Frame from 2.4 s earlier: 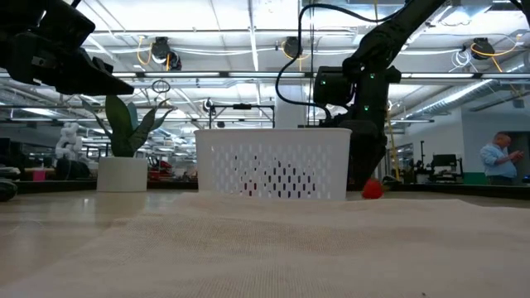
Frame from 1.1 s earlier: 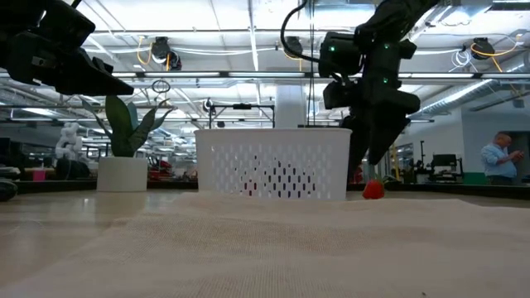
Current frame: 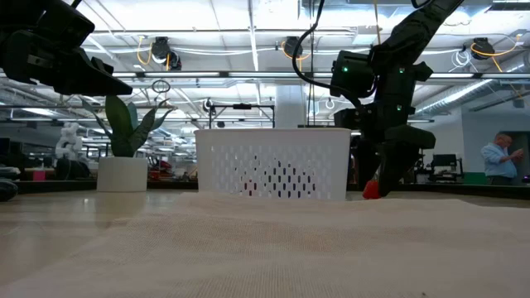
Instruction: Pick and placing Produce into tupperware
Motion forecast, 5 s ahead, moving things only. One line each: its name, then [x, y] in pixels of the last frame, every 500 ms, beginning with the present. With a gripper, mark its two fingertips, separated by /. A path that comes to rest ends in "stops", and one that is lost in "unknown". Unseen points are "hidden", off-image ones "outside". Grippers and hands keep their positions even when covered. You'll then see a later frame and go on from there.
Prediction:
red strawberry: [373, 190] [373, 190] [373, 181] [369, 161] [363, 135] [361, 125] [348, 108] [330, 97] [310, 91] [303, 120] [303, 149]
robot's right gripper: [377, 196]/[360, 191] [379, 200]/[367, 196] [376, 199]/[370, 197] [362, 165]/[357, 165] [367, 140]/[362, 142] [371, 135]/[365, 137] [360, 124]/[354, 128] [329, 91]/[324, 96] [311, 92]/[306, 97] [304, 127]/[297, 130] [304, 158]/[293, 159]

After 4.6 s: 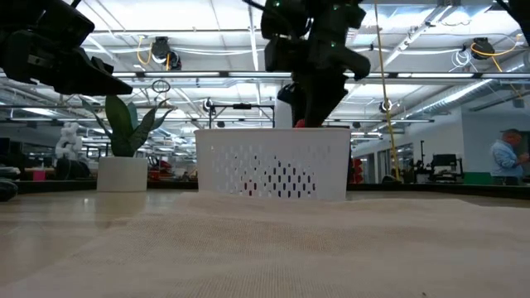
red strawberry: [303, 128] [303, 155] hidden hidden hidden hidden hidden hidden hidden hidden hidden
robot's right gripper: [304, 137]/[296, 139] [302, 158]/[292, 158] [307, 171]/[298, 171] [300, 171]/[292, 171] [299, 172]/[290, 172] [301, 172]/[291, 172] [303, 160]/[296, 160] [297, 151]/[297, 151] [288, 96]/[288, 96] [315, 62]/[315, 62] [357, 36]/[357, 36]

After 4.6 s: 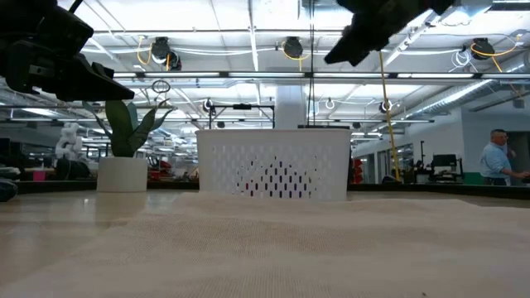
robot's left gripper: [132, 96]/[131, 95] [132, 95]/[131, 95] [132, 96]/[131, 95] [132, 96]/[131, 95] [132, 95]/[131, 95] [132, 95]/[131, 95] [132, 95]/[131, 95] [136, 62]/[135, 62] [126, 29]/[126, 28] [108, 53]/[108, 52] [59, 79]/[58, 77]
robot's right gripper: [324, 60]/[324, 60] [363, 36]/[363, 36] [382, 72]/[382, 72] [392, 64]/[392, 64] [396, 70]/[396, 70] [397, 74]/[397, 74] [397, 74]/[397, 74] [397, 74]/[397, 74] [398, 78]/[398, 78] stops

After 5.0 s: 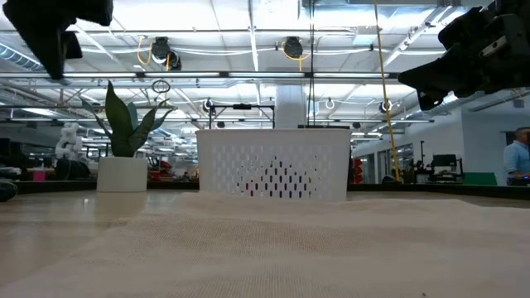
robot's left gripper: [59, 79]/[58, 77] [24, 91]/[22, 89] [44, 96]/[21, 80] [39, 115]/[5, 104] [18, 161]/outside [15, 177]/outside [26, 177]/[5, 179] [7, 191]/outside [11, 191]/[4, 195] [3, 193]/outside [3, 193]/outside

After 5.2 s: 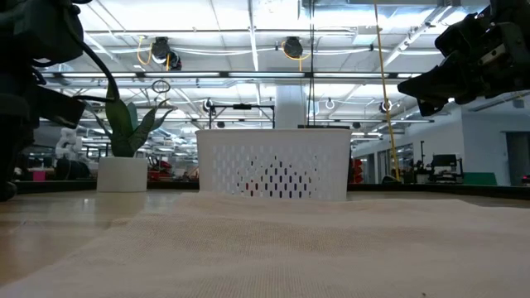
dark green vegetable: [3, 190] [4, 190] [11, 180] [35, 144] [71, 102] [128, 92] [213, 108] hidden hidden hidden hidden
robot's left gripper: outside outside [2, 188]/outside [35, 141]/[32, 138] [70, 102]/[68, 99] [110, 100]/[110, 98] [210, 110]/[209, 108] [254, 145]/[249, 144] [256, 158]/[252, 156] [254, 164]/[250, 162] [245, 174]/[241, 174]

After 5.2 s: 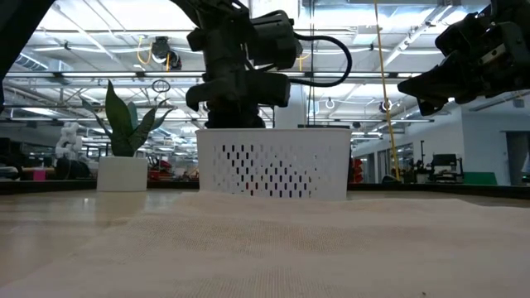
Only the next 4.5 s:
robot's left gripper: [247, 174]/[243, 173] [254, 171]/[250, 170] [265, 163]/[260, 160] [259, 183]/[254, 180] [261, 185]/[250, 178] [269, 163]/[255, 153] [279, 120]/[273, 118] [264, 133]/[264, 133] [245, 143]/[245, 143] [236, 152]/[235, 152]

